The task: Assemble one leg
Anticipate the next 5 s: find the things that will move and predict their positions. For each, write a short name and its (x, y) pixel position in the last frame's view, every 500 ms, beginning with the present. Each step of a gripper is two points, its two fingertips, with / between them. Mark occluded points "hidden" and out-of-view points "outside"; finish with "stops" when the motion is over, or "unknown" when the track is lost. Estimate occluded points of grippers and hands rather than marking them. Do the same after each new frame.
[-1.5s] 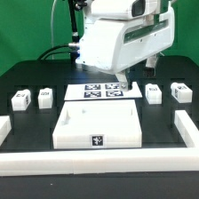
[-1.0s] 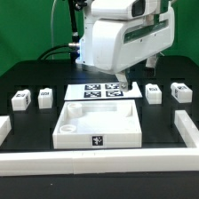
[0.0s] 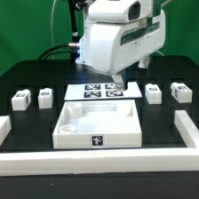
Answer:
white square tabletop: (98, 124) (98, 124) (98, 124) (98, 124) (98, 124) (98, 124) (98, 124) (95, 122) (95, 122) (101, 123) (126, 126)
gripper: (125, 90)/(142, 78) (105, 90)/(116, 78) (104, 92)/(112, 80) (98, 93)/(102, 81) (103, 98)/(104, 85) (104, 109)/(105, 94) (105, 109)/(107, 96) (106, 103)/(106, 101) (105, 103)/(106, 102) (108, 104)/(108, 103) (130, 106)/(129, 105)

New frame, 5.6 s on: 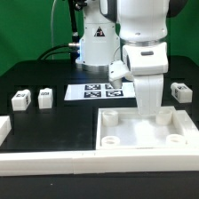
gripper: (144, 112)/(143, 111) (144, 113)/(143, 111) (148, 119)/(145, 104) (149, 117)/(145, 102) (143, 96)/(142, 84) (138, 97)/(146, 85) (130, 93)/(156, 87) (151, 87)/(179, 85) (174, 82)/outside (169, 81)/(195, 79) (167, 83)/(193, 80)

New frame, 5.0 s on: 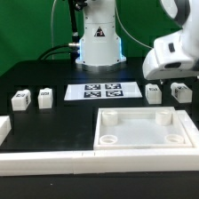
white table leg with tags: (182, 93) (182, 93) (182, 93) (183, 93) (183, 93) (179, 82) (177, 74) (177, 75) (170, 74) (170, 81) (171, 88)
gripper: (167, 83)/(193, 80) (173, 87)/(197, 84) (175, 93)/outside (177, 95)/(196, 93) (181, 95)/(192, 93) (176, 82)/(187, 80) (175, 75)/(186, 74) (174, 75)/(186, 73) (162, 70)/(176, 68) (163, 73)/(178, 70) (164, 78)/(180, 75)

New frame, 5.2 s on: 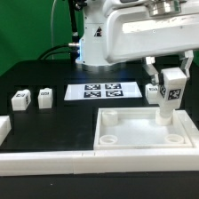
white table leg with tags: (171, 91) (170, 96) (171, 100) (171, 106) (173, 109) (177, 116) (178, 120) (177, 119) stops
gripper: (164, 82)/(180, 79) (159, 87)/(176, 85) (163, 91)/(180, 89) (163, 97)/(179, 94) (163, 102)/(179, 99) (169, 105)/(186, 102) (170, 113)/(187, 110) (165, 114)/(193, 109) (157, 114)/(193, 108) (156, 112)/(191, 105) (160, 110)/(195, 102)

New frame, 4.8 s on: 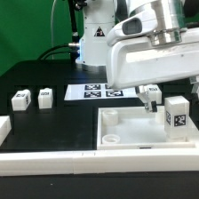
gripper: (157, 112)/(192, 104) (162, 108)/(197, 98) (164, 108)/outside (157, 111)/(193, 103) (167, 110)/(184, 106) (167, 109)/(185, 107) (168, 107)/(184, 109) (173, 106)/(183, 111) (172, 104)/(185, 113) (164, 105)/(197, 113) (166, 111)/outside

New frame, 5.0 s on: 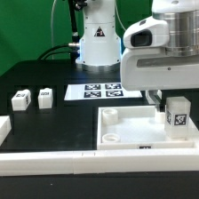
gripper: (166, 111)/outside (166, 114)/outside (172, 113)/(191, 110) (172, 112)/(191, 112) (172, 112)/(187, 117) (179, 112)/(188, 119) (173, 110)/(197, 121) (165, 114)/outside (164, 116)/outside (173, 115)/(193, 112) (169, 115)/(188, 113)

